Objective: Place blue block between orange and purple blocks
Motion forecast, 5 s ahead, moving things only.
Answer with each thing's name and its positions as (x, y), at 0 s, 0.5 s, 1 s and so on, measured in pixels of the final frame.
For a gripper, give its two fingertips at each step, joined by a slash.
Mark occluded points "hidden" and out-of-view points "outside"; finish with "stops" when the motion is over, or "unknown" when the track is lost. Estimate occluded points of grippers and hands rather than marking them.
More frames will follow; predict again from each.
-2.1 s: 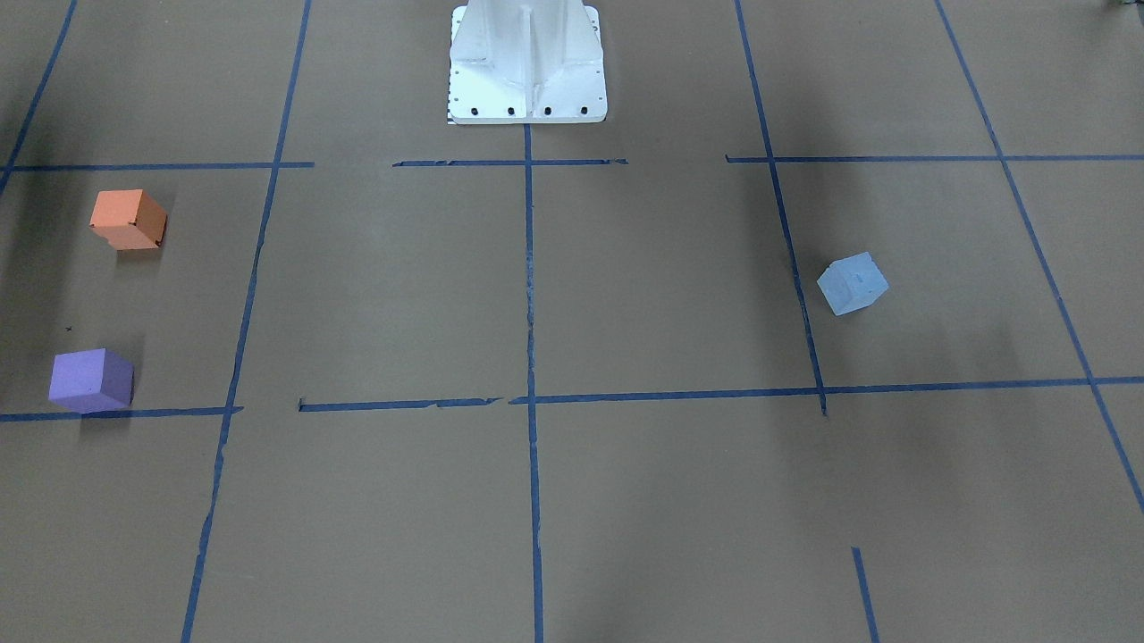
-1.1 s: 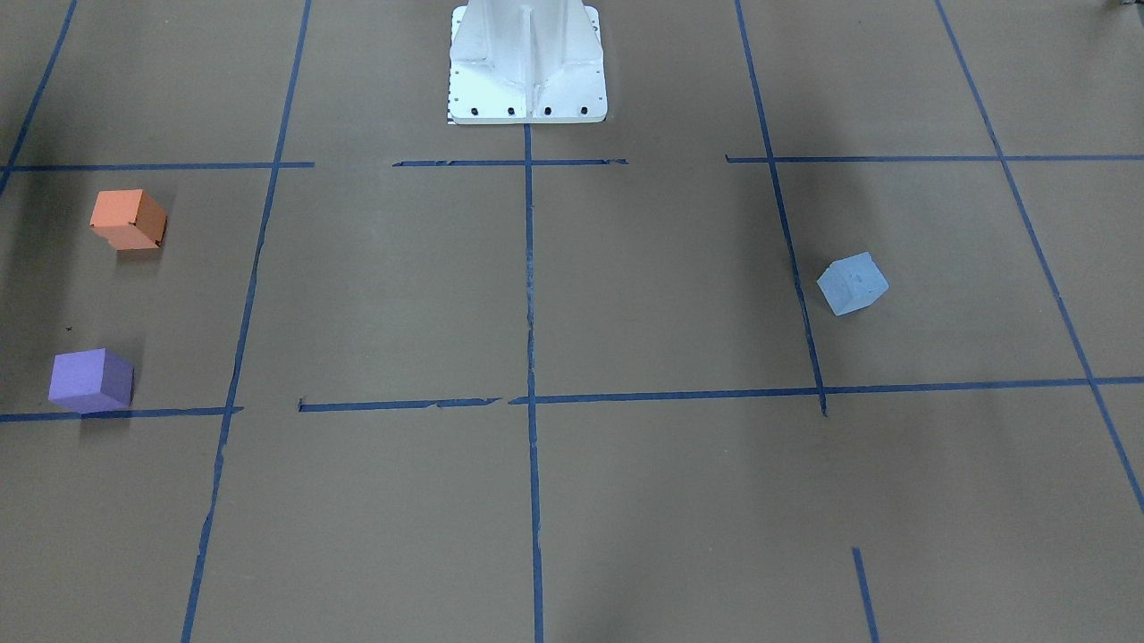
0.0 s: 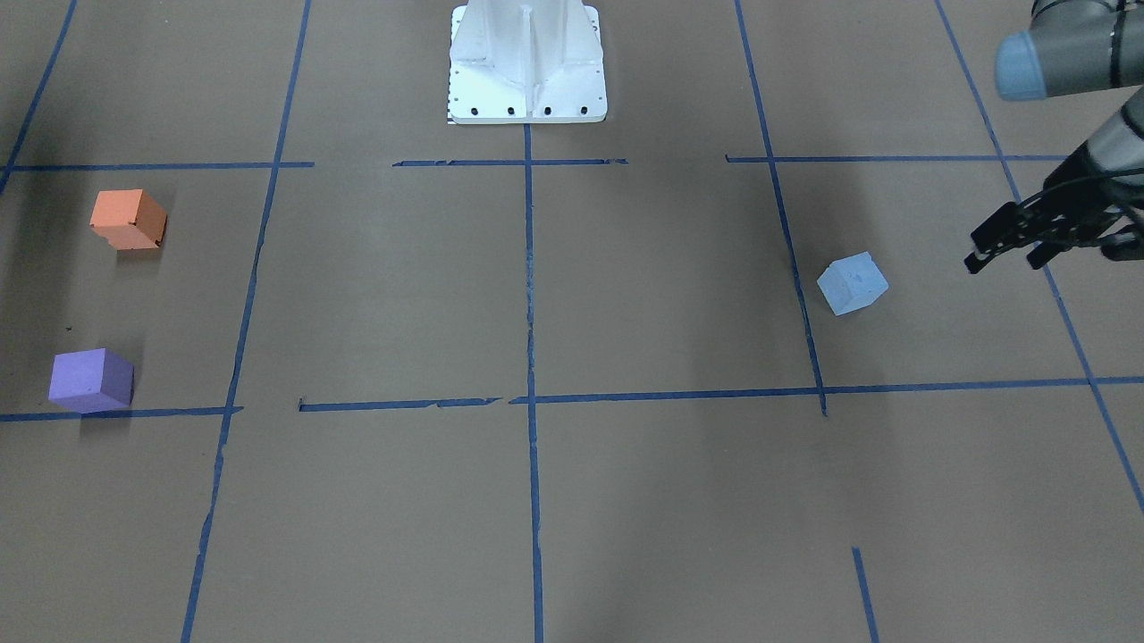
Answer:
light blue block: (853, 284) (853, 284) (853, 284) (845, 286) (831, 290) (808, 293) (658, 288) (614, 288) (573, 289) (533, 289) (531, 289)
robot's left gripper: (1018, 278)/(958, 281) (938, 285)/(879, 290) (909, 284)/(851, 290) (905, 289)/(847, 296) (892, 290)/(847, 296) (834, 303)/(800, 303) (682, 294)/(648, 293) (557, 290)/(524, 290) (563, 291)/(516, 292) (607, 286)/(541, 287) (791, 291)/(718, 286)

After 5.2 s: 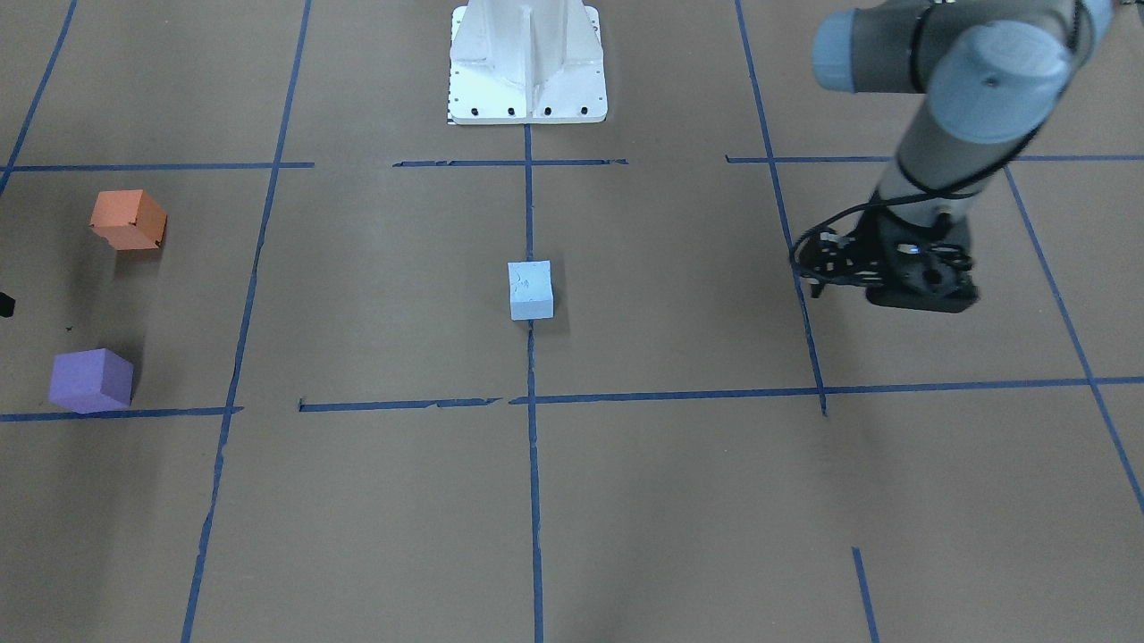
light blue block: (531, 289) (531, 289) (531, 289) (531, 289) (531, 289) (531, 289) (505, 300) (473, 313) (323, 310) (155, 304) (114, 297)
robot's left gripper: (899, 304)/(821, 295) outside/(1108, 268) outside stops
robot's right gripper: (6, 310)/outside (162, 318)/(86, 341) (368, 301)/(293, 317) (521, 279)/(451, 288) (572, 294)/(506, 297) (553, 298)/(492, 299) (552, 299)/(501, 299) (509, 315)/(471, 316) (330, 322)/(289, 326) (176, 303)/(136, 307) (128, 289)/(91, 292)

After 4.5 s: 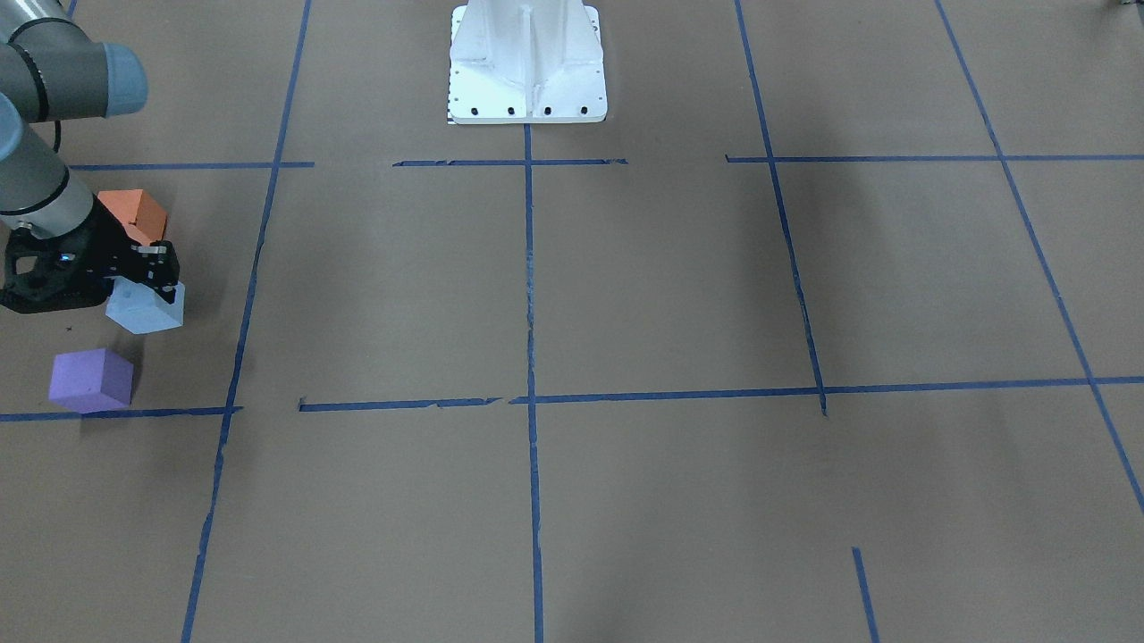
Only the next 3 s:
light blue block: (145, 304) (112, 297) stops
robot's right gripper: (171, 301)/(131, 305) (128, 290)/(90, 293) (128, 295)/(64, 302) (51, 285)/outside outside outside outside

